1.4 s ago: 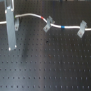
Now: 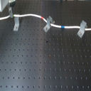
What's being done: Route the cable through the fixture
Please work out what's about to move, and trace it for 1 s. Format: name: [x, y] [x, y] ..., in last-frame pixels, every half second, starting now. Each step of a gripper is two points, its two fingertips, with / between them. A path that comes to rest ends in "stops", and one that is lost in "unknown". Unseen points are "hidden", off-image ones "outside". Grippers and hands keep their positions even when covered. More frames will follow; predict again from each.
robot gripper: [12, 17]/[13, 16] [13, 16]/[14, 15] [13, 15]/[14, 14]

